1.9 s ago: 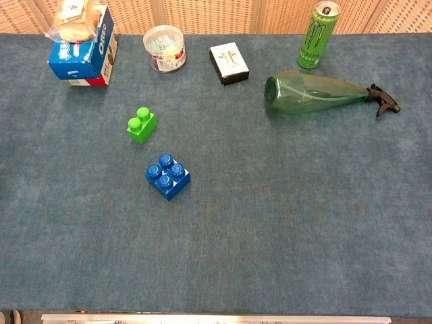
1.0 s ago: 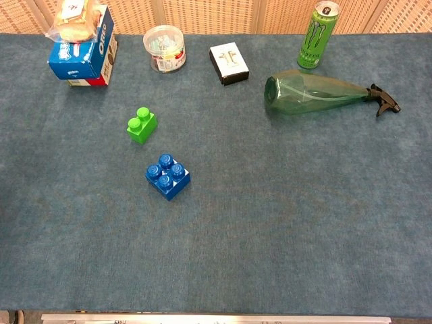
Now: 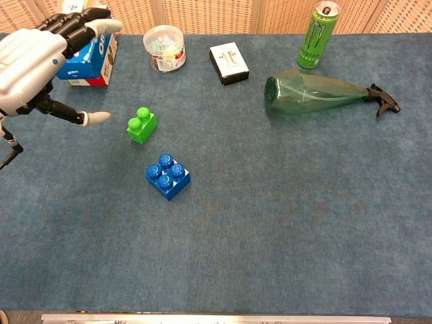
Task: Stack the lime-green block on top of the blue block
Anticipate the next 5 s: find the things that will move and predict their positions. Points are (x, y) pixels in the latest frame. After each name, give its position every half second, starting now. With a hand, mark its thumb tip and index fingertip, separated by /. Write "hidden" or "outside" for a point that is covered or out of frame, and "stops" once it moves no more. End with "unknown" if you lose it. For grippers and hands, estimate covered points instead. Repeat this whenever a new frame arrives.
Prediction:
lime-green two-stud block: (142, 126) (142, 126) (142, 126) (142, 126) (142, 126) (142, 126) (142, 126) (138, 124) (132, 122) stops
white five-fingered robot hand: (109, 115)/(121, 26) (138, 124)/(154, 46) (157, 131)/(178, 62) (169, 137)/(195, 73) (169, 136)/(195, 75) (160, 132)/(184, 74) (153, 135)/(177, 80) (138, 133)/(161, 78) (125, 129)/(148, 74) (126, 131)/(145, 86) (131, 129)/(144, 102)

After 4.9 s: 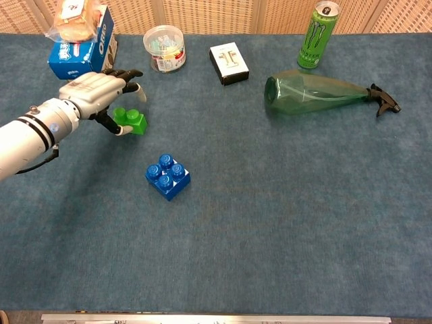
lime-green two-stud block: (130, 122) (130, 122) (128, 122) (127, 122) (123, 123) (116, 131) (116, 150) (121, 161) (129, 166) (137, 170) (142, 170)
white five-fingered robot hand: (132, 129)/(144, 101) (131, 130)/(142, 109) (128, 128)/(132, 111) (128, 128)/(130, 110) (123, 129)/(127, 110) (114, 138)/(122, 118) (112, 159)/(124, 139) (115, 171)/(129, 153) (124, 176)/(137, 159) (132, 179)/(145, 162) (137, 179)/(150, 162)

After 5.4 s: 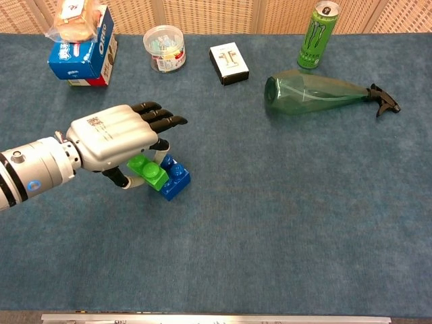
lime-green two-stud block: (148, 171) (150, 171) (151, 171) (152, 171) (153, 173) (154, 174) (156, 173) (156, 172) (155, 173) (153, 178) (155, 180)
white five-fingered robot hand: (144, 180)/(156, 163) (147, 180)/(159, 163) (148, 179)/(160, 162) (149, 179)/(162, 162) (150, 181)/(163, 164) (151, 183)/(165, 165) (150, 181)/(173, 160) (146, 179)/(174, 153) (144, 177)/(160, 161) (146, 180)/(156, 166) (149, 182)/(159, 169)

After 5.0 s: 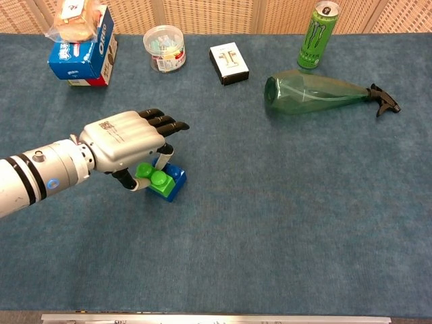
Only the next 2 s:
white five-fingered robot hand: (149, 182)/(159, 169) (144, 178)/(178, 142) (112, 162)/(149, 116) (34, 143)/(58, 96) outside

